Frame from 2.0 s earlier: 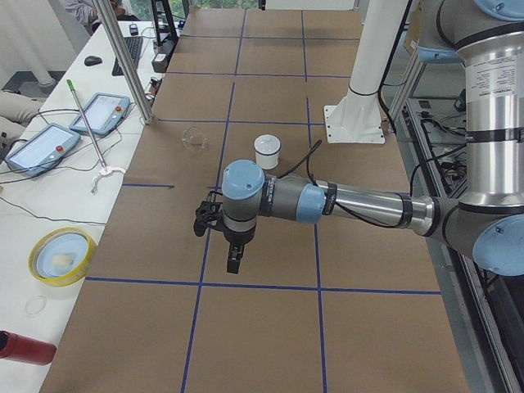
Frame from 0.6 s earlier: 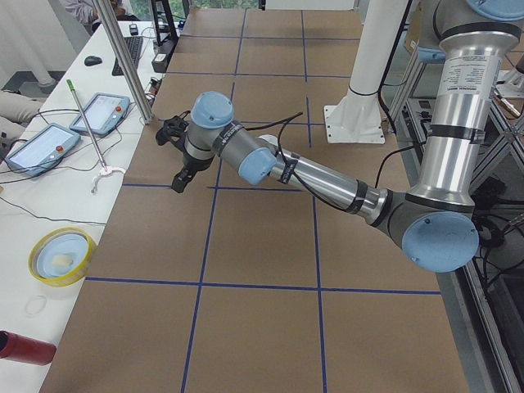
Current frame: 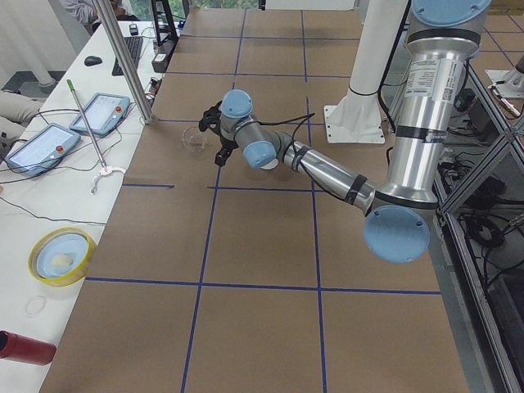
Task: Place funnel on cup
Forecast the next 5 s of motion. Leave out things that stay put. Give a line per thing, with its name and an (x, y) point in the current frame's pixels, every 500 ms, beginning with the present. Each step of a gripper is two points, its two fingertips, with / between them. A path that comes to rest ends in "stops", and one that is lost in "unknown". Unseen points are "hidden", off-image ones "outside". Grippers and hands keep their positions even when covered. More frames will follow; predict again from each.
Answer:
white round lid: hidden (267, 144) (267, 144) (267, 144) (266, 143) (268, 148) (271, 162) (276, 174) (287, 176) (296, 179) (296, 179)
robot's left gripper: (224, 163)/(237, 144) (250, 146)/(256, 129) (262, 141)/(265, 126) (264, 143)/(267, 132) (264, 141)/(266, 136) (261, 136)/(263, 130) (263, 153)/(267, 148) (279, 175)/(282, 169) (293, 176)/(295, 170) (290, 176)/(294, 166) (271, 161)/(277, 143)

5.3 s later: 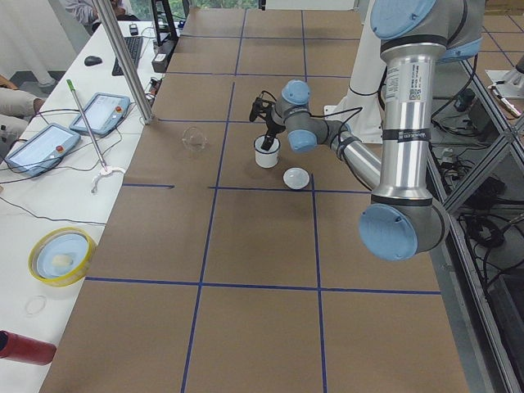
clear funnel: (194, 139) (194, 139) (194, 139) (195, 139) (196, 138) (202, 119) (209, 100) (231, 100) (260, 106) (260, 118) (260, 129)
robot's left gripper: (260, 144)/(266, 125) (231, 125)/(230, 105) (208, 133)/(203, 115) (198, 138)/(191, 122) (191, 130)/(189, 125) (186, 117)/(185, 116) (196, 88)/(196, 87) (231, 79)/(231, 78) (258, 100)/(257, 100) (258, 117)/(258, 116) (262, 122)/(262, 122)

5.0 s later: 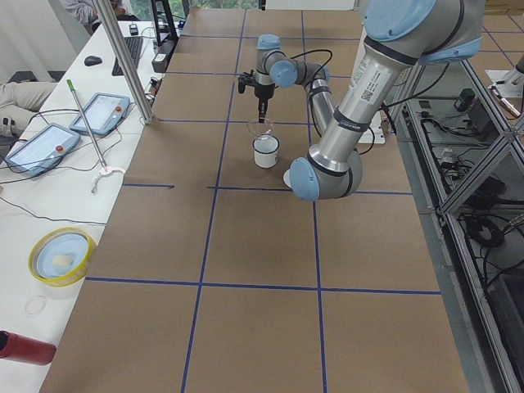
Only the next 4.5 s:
clear funnel: (260, 129) (266, 135) (267, 138) (266, 141) hidden hidden hidden hidden (266, 142) (266, 142)
robot's left gripper: (262, 122)/(262, 122) (268, 127)/(268, 126) (269, 133)/(269, 132) (267, 136)/(269, 129) (270, 146)/(276, 132) (263, 172)/(273, 156) (221, 218)/(238, 202) (224, 279)/(238, 254) (247, 297)/(256, 268) (249, 299)/(259, 269)

